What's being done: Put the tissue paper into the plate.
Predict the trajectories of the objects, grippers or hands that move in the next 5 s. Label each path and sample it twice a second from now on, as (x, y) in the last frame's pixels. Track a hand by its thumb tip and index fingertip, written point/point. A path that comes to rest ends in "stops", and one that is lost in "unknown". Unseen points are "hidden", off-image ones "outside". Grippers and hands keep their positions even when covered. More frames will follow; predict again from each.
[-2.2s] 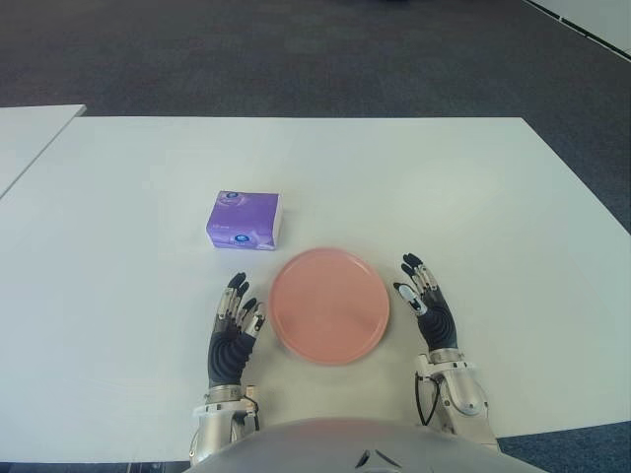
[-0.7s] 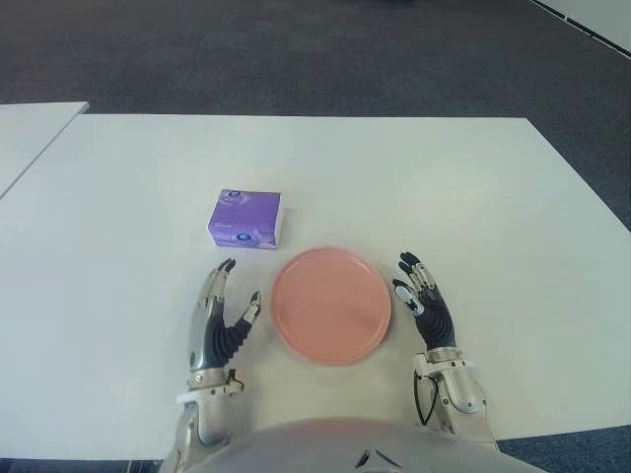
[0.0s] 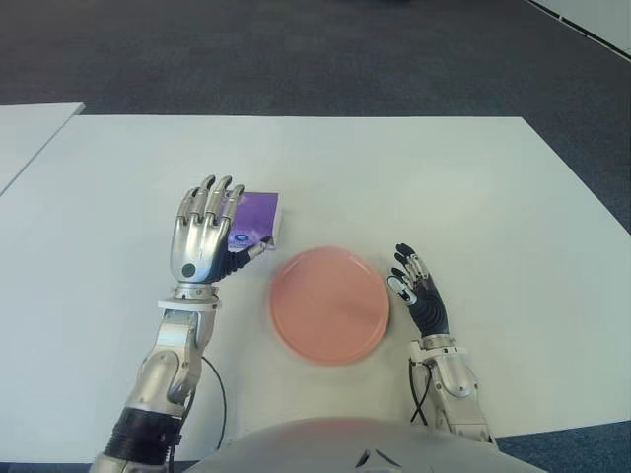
left robot hand: (269, 239)/(242, 186) (276, 240)/(252, 182) (284, 226)/(263, 168) (287, 225)/(263, 170) (289, 222)/(261, 170) (290, 227)/(263, 178) (290, 230)/(263, 183) (291, 235)/(266, 189) (292, 240)/(270, 193) stops
right robot hand: (388, 279)/(400, 244) (390, 276)/(402, 242) (387, 273)/(400, 239) (389, 271)/(401, 238) (389, 270)/(402, 237) (389, 270)/(402, 237) (390, 270)/(403, 237) (391, 269)/(404, 237) (392, 267)/(404, 236) stops

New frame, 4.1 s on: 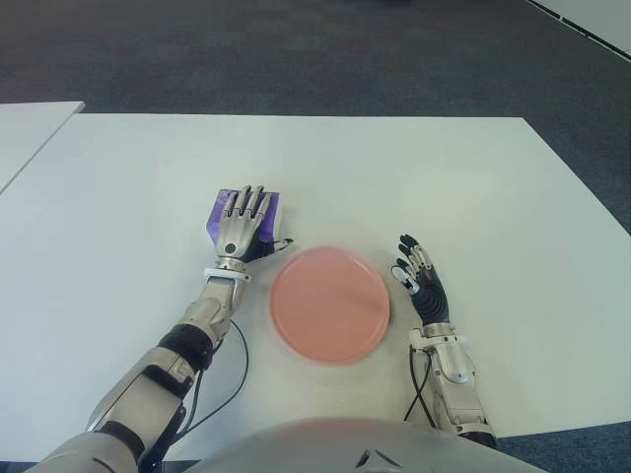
left robot hand: (292, 241)/(270, 194) (292, 239)/(270, 194) (293, 237)/(271, 194) (293, 236)/(271, 194) (290, 232)/(270, 192) (291, 222)/(268, 185) (291, 222)/(268, 185) (291, 225)/(268, 187) stops
right robot hand: (392, 267)/(404, 236) (392, 265)/(404, 233) (392, 263)/(404, 231) (392, 261)/(403, 229) (392, 259)/(403, 228) (392, 259)/(403, 227) (393, 259)/(404, 226) (396, 258)/(407, 225) (402, 258)/(413, 226) (408, 256)/(420, 229) (415, 255)/(427, 232)

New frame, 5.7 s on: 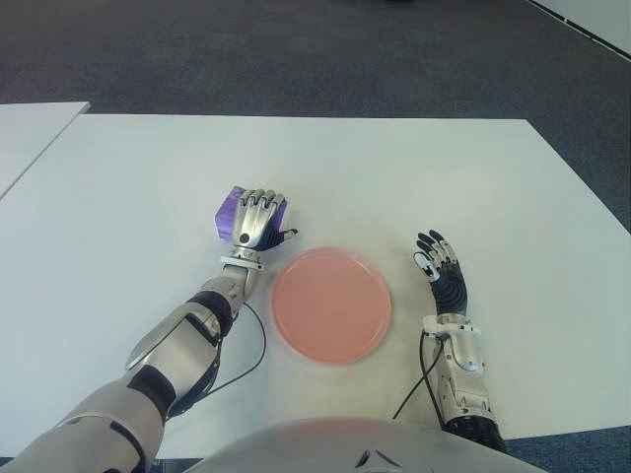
purple tissue pack: (251, 218) (258, 220) (256, 207) (255, 198) (255, 194) (256, 195) (288, 226) (306, 243) (311, 260) (315, 275) (324, 288)
left robot hand: (297, 232)/(283, 198) (303, 233)/(291, 199) (306, 217)/(293, 182) (309, 206)/(295, 170) (313, 203)/(299, 165) (318, 205)/(304, 167) (350, 242)/(340, 199) (363, 267)/(360, 221) (364, 291)/(366, 243) (365, 306)/(368, 258) (376, 319)/(381, 258)
right robot hand: (415, 253)/(430, 231) (409, 252)/(427, 229) (407, 251)/(424, 227) (405, 249)/(421, 226) (404, 247)/(418, 225) (404, 246)/(416, 225) (403, 247)/(415, 225) (402, 247)/(414, 225) (402, 247)/(415, 225) (402, 247)/(416, 224) (402, 244)/(418, 219)

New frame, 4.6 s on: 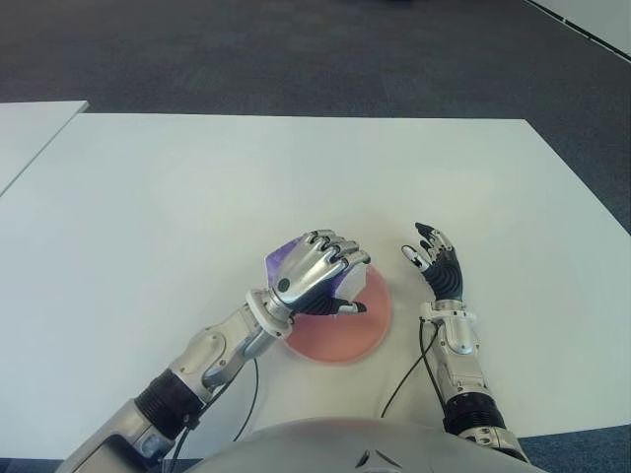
purple tissue pack: (315, 278) (326, 290) (335, 301) stops
left robot hand: (366, 308)/(369, 260) (379, 322)/(385, 257) (390, 333)/(398, 253) (392, 326)/(396, 239) (371, 277)/(361, 205) (309, 222)/(286, 193) (268, 240)/(257, 223) (243, 250)/(239, 240) (244, 248)/(239, 236) (248, 245)/(235, 227) (246, 267)/(223, 241)
right robot hand: (402, 247)/(416, 224) (402, 243)/(419, 218) (402, 239)/(423, 211) (402, 237)/(426, 205) (397, 237)/(413, 211) (396, 238)/(410, 215) (394, 239)/(410, 215) (393, 240)/(410, 215) (394, 241)/(410, 217) (395, 248)/(414, 220) (397, 268)/(425, 237)

